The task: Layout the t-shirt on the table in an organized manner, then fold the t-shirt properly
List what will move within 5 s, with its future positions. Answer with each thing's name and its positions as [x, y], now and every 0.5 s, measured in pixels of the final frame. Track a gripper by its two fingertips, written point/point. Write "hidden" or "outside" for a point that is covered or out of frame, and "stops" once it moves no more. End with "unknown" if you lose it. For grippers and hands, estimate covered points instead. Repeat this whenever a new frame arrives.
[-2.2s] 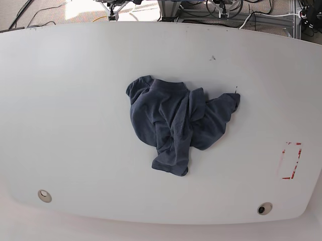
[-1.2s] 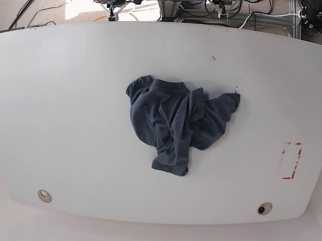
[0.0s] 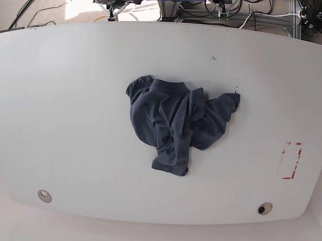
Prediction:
robot's left gripper: [221, 3]/[221, 3] [221, 5]/[221, 5] outside outside outside outside outside outside outside [274, 7]/[273, 7] [274, 20]/[274, 20]
robot's right gripper: [123, 7]/[123, 7] [125, 6]/[125, 6] outside outside outside outside outside outside outside outside [97, 1]/[97, 1]

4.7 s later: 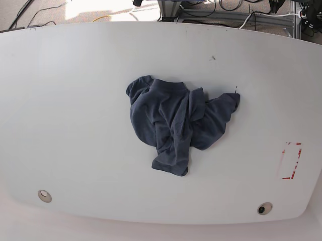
robot's left gripper: [275, 14]/[274, 14] [274, 27]/[274, 27] [274, 46]/[274, 46] [274, 64]/[273, 64] [278, 83]/[271, 83] [279, 97]/[265, 97] [282, 102]/[263, 102] stops
robot's right gripper: outside [98, 1]/[97, 1] [94, 23]/[94, 23] [109, 57]/[108, 58] [141, 74]/[133, 78] [165, 85]/[152, 93] [179, 78]/[170, 89] [169, 79]/[161, 90] [167, 87]/[160, 98] [161, 94]/[154, 105] [161, 82]/[155, 93]

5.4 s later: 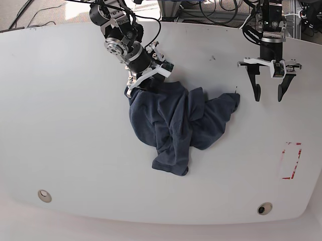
dark blue t-shirt: [179, 120] [179, 120] [179, 120] [179, 122] [180, 124] [180, 124] [180, 124] [179, 125] [177, 127] stops
robot's left gripper: [278, 101]/[259, 101] [274, 101]/[254, 100] [274, 101]/[254, 100] [274, 101]/[254, 100] [274, 104]/[255, 104] [260, 117]/[242, 115] [252, 114]/[235, 111] [250, 102]/[234, 99] [241, 109]/[226, 105] [235, 111]/[223, 107] [229, 112]/[228, 112]
robot's right gripper: [159, 84]/[153, 95] [152, 84]/[146, 95] [152, 90]/[150, 93] [152, 92]/[151, 94] [152, 107]/[151, 108] [152, 106]/[150, 108] [151, 108]/[150, 110] [145, 114]/[144, 116] [146, 117]/[144, 119] stops

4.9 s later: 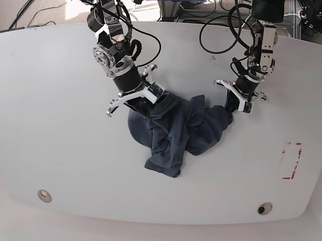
dark blue t-shirt: [176, 129] [176, 127] [176, 126] [176, 139] [175, 154] [170, 170] [164, 186] [166, 183] [164, 180] [169, 162] [174, 140]
robot's left gripper: [229, 112]/[228, 112] [237, 114]/[236, 114] [255, 133]/[254, 133] [265, 165]/[263, 165] [274, 194]/[272, 193] [286, 217]/[284, 217] [288, 220]/[287, 220] [298, 209]/[297, 209] [297, 212]/[296, 212] [290, 186]/[288, 186] [286, 141]/[285, 141]
robot's right gripper: [147, 116]/[145, 118] [144, 118]/[143, 119] [120, 132]/[118, 133] [106, 161]/[104, 162] [87, 191]/[85, 192] [65, 215]/[63, 216] [43, 218]/[41, 219] [40, 211]/[38, 212] [41, 214]/[40, 215] [53, 181]/[51, 181] [68, 133]/[66, 134]

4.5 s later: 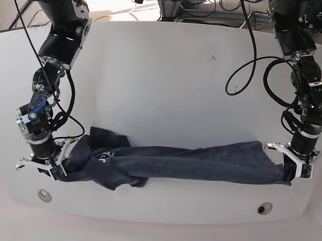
dark blue t-shirt: [169, 162] [174, 140] [176, 125] [177, 119] stops
robot's left gripper: [290, 186]/[288, 186] [286, 141]/[285, 141] [283, 104]/[282, 104] [290, 93]/[268, 87] [312, 101]/[289, 97] [315, 128]/[292, 126] [309, 127]/[286, 125] [308, 127]/[285, 125] [304, 128]/[281, 126] stops
robot's right gripper: [53, 181]/[51, 181] [68, 133]/[66, 134] [78, 102]/[76, 103] [90, 83]/[68, 94] [92, 90]/[67, 101] [93, 121]/[67, 130] [95, 110]/[70, 120] [94, 65]/[70, 77] [72, 87]/[48, 97] [60, 125]/[34, 135] [111, 136]/[86, 149]

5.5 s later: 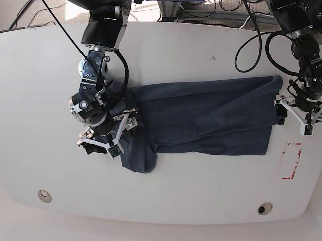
robot's left gripper: [304, 128]/[282, 126] [304, 128]/[282, 126] [304, 129]/[282, 127] [304, 128]/[282, 127] [293, 123]/[273, 121] [283, 123]/[264, 121] [277, 125]/[258, 122] [272, 124]/[264, 123] [271, 128]/[270, 128] [272, 128]/[271, 128] [280, 124]/[265, 122]
robot's right gripper: [129, 139]/[105, 150] [130, 131]/[108, 142] [121, 130]/[112, 134] [110, 138]/[109, 139] [106, 139]/[105, 139] [105, 136]/[104, 136] [102, 136]/[101, 137] [101, 137]/[100, 137] [100, 137]/[99, 137] [100, 137]/[99, 138] [101, 134]/[100, 134]

